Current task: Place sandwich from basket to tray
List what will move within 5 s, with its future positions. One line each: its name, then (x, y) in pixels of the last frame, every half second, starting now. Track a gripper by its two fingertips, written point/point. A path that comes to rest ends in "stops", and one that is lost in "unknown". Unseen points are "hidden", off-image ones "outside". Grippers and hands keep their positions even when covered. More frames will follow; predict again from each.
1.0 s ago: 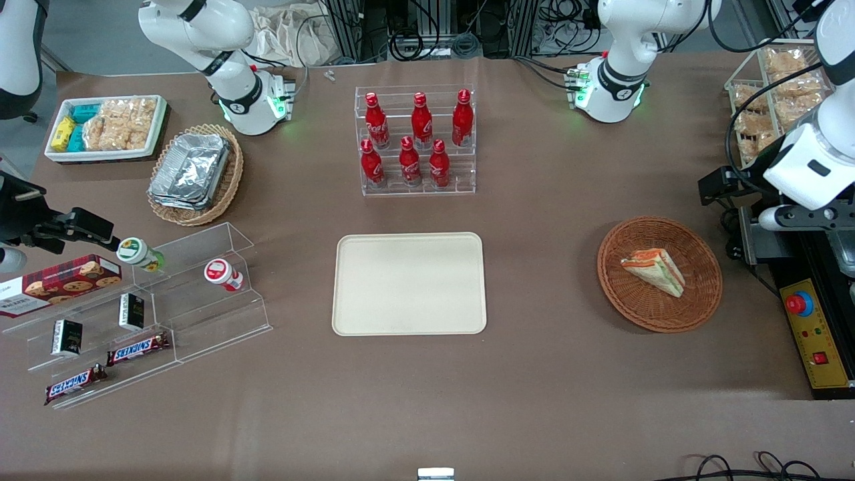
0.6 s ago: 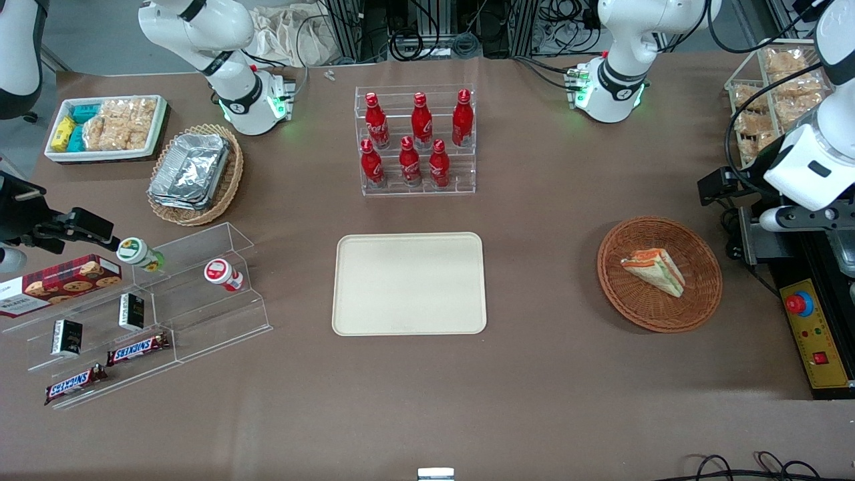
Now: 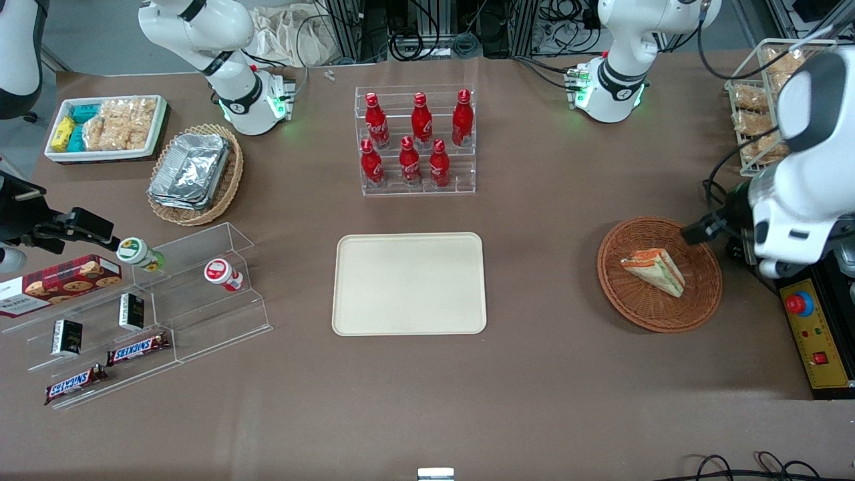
wrapped triangular sandwich: (655, 271) (655, 271) (655, 271) (655, 268) (655, 257) (603, 228) (546, 243) (488, 258) (471, 274) stops
gripper: (687, 236)/(727, 209) (668, 276)/(690, 243) (655, 274)/(672, 244) (649, 273)/(661, 253) (662, 256)/(669, 245) (595, 211)/(603, 207) (517, 207)/(526, 206) (471, 227)/(479, 227) (465, 260)/(473, 260) (459, 265)/(472, 265) (465, 267)/(504, 261)

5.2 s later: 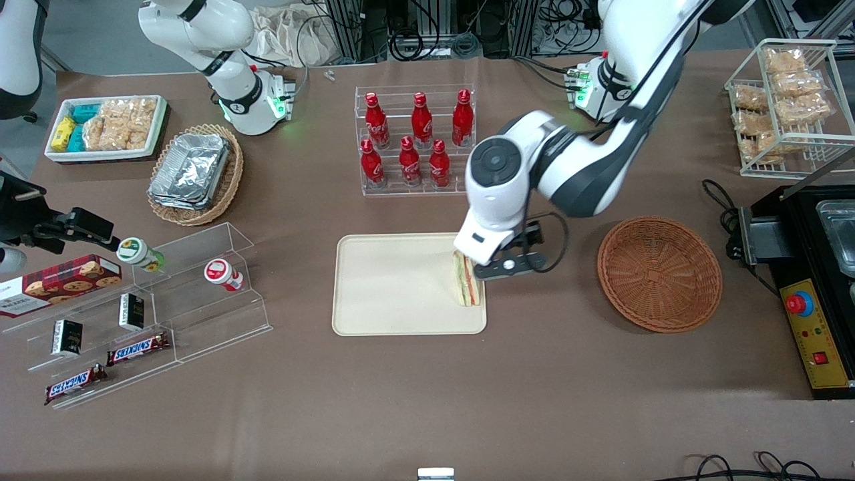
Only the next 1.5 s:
gripper: (482, 260)/(523, 252) (570, 239)/(618, 231) (649, 212)/(702, 205) (683, 187)/(738, 183)

